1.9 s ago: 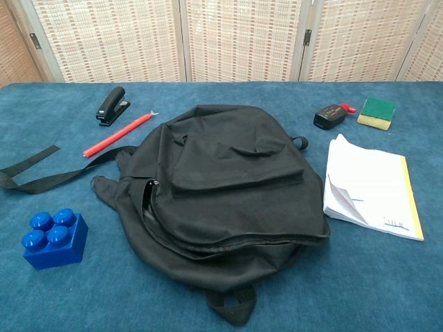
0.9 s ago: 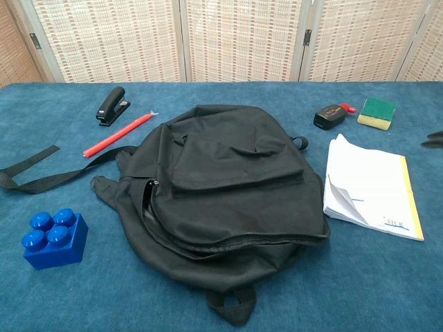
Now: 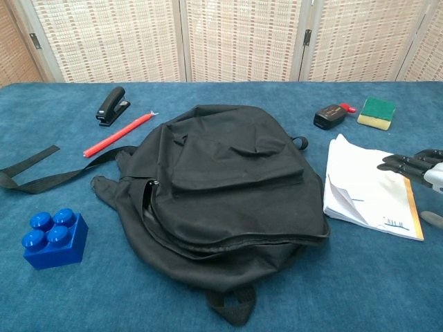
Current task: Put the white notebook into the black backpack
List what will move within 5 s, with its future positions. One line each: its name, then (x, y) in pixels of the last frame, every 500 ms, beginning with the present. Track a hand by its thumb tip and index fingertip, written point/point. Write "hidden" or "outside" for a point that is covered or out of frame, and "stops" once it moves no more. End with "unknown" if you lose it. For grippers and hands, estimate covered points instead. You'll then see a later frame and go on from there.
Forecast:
white notebook: (371, 188) (371, 188) (365, 186) (354, 178) (347, 175) (346, 170) (349, 170) (369, 158) (403, 110) (410, 79) (407, 71)
left robot hand: outside outside outside outside outside outside outside outside (0, 135)/(30, 72) (65, 183)/(120, 115) (144, 234)/(216, 167)
right robot hand: (422, 214)/(378, 167) (419, 215)/(371, 169) (409, 209)/(364, 163) (391, 198)/(345, 147) (370, 199)/(325, 147) (367, 192)/(339, 160) (371, 190)/(360, 175) (396, 174)/(400, 166) (433, 123)/(435, 110) (442, 93)/(442, 75) (442, 85)/(442, 66)

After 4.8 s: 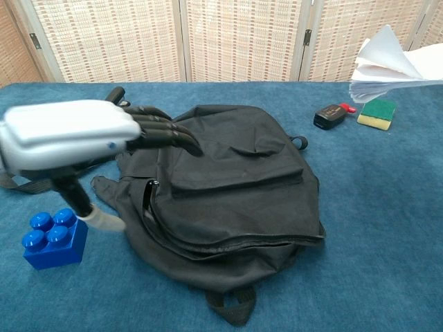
white notebook: (408, 67) (405, 79) (408, 82) (406, 82) (401, 77) (367, 172) (277, 228) (223, 221) (215, 196) (215, 188) (223, 187)
black backpack: (219, 199) (219, 199) (219, 199) (219, 196) (221, 188) (221, 177) stops
left robot hand: (124, 226)/(201, 154) (183, 250)/(245, 192) (199, 236)/(230, 204) (213, 195)/(216, 179) (217, 130)/(219, 113) (212, 97)/(211, 80) (208, 91)/(207, 73) (208, 88)/(208, 72) (204, 85)/(204, 71) (201, 86)/(202, 73) (198, 86)/(200, 78)
right robot hand: (442, 82)/(442, 62) (442, 91)/(442, 73) (442, 96)/(442, 77) (442, 96)/(442, 76) (442, 97)/(442, 69) (426, 183)/(442, 163) (329, 230)/(343, 221) (267, 223)/(271, 216) (249, 207)/(252, 200) (247, 199)/(245, 192) (257, 199)/(236, 179)

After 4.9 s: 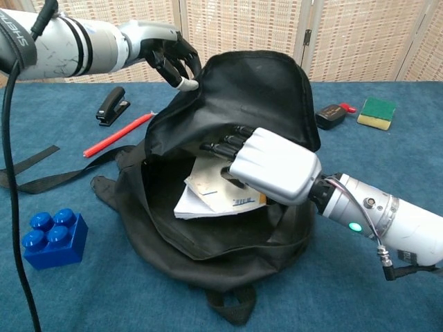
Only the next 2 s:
white notebook: (223, 186) (226, 190) (226, 196) hidden hidden
black backpack: (221, 176) (220, 178) (219, 196) stops
left robot hand: (197, 85)/(199, 77) (199, 89)/(202, 83) (198, 104)/(213, 89) (161, 93)/(181, 70) (55, 93)/(74, 55)
right robot hand: (253, 199)/(243, 186) (271, 201)/(208, 150) (339, 217)/(268, 153) (431, 209)/(363, 136) outside

